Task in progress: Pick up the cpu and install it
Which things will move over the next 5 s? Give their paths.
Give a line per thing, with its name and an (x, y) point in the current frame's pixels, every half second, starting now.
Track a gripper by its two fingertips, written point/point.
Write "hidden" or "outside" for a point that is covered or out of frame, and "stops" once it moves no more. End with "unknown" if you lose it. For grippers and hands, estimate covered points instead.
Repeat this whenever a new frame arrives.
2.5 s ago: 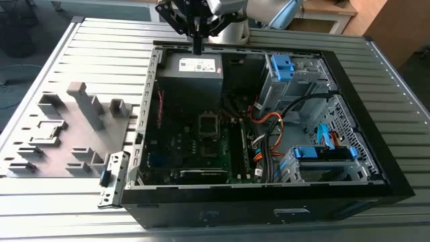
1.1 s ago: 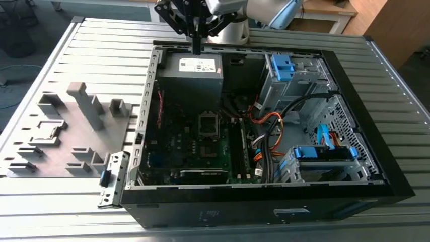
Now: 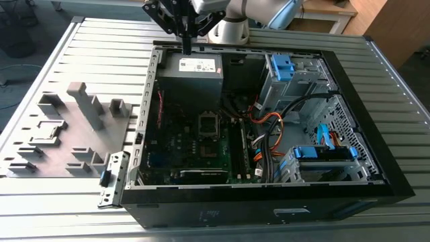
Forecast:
gripper: (189, 51)/(189, 51) (184, 51)/(183, 51) (178, 51)/(177, 51) (172, 51)/(172, 51) (165, 51)/(165, 51) (160, 51)/(159, 51) (155, 51)/(155, 51) (151, 51)/(150, 51) (145, 51)/(145, 51) (141, 52)/(141, 52) (137, 52)/(136, 52)

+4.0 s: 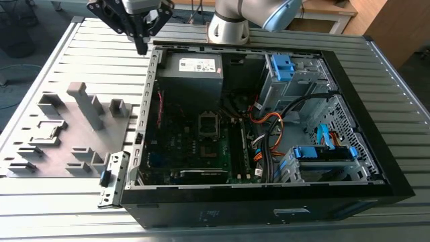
gripper: (145, 51)/(145, 51) (141, 52)/(141, 52) (137, 52)/(136, 52) (132, 52)/(131, 52) (126, 52)/(126, 52) (121, 52)/(121, 52) (116, 53)/(115, 53) (109, 53)/(109, 53) (103, 53)/(103, 53) (96, 53)/(96, 53) (90, 54)/(89, 54)

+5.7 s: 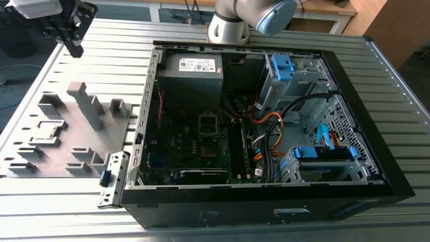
gripper: (81, 55)/(80, 55) (75, 55)/(75, 55) (68, 56)/(68, 56) (62, 57)/(62, 57) (56, 58)/(56, 58) (53, 59)/(53, 59) (48, 59)/(48, 59) (40, 60)/(40, 60) (34, 62)/(34, 62) stops

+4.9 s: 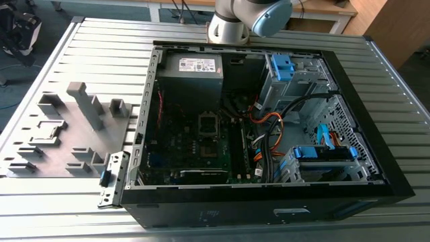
gripper: (32, 64)/(31, 64) (31, 65)/(31, 65) (28, 68)/(27, 68) (25, 71)/(25, 71) (25, 72)/(25, 72) (27, 74)/(26, 74) stops

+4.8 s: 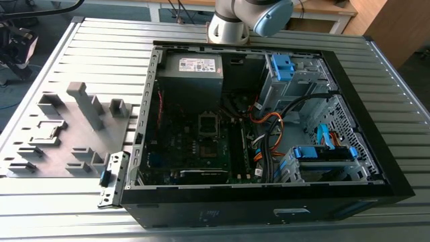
gripper: (29, 76)/(28, 76) (29, 76)/(28, 76) (29, 78)/(28, 78) (29, 81)/(29, 81) (28, 84)/(28, 84) (28, 88)/(28, 88) (28, 91)/(28, 91) (29, 96)/(29, 96) (29, 99)/(29, 99) (30, 102)/(30, 102) (32, 105)/(32, 105)

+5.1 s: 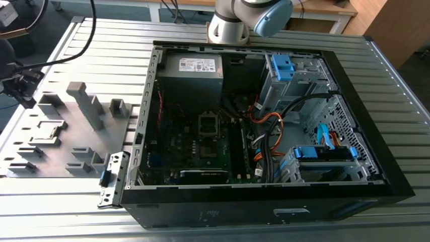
gripper: (32, 105)/(32, 105) (34, 108)/(34, 108) (35, 110)/(35, 110) (35, 110)/(35, 110) (37, 111)/(37, 111) (37, 112)/(37, 112) (37, 115)/(36, 115) (36, 119)/(36, 119) (37, 123)/(37, 123) (39, 126)/(38, 126) (40, 127)/(39, 127)

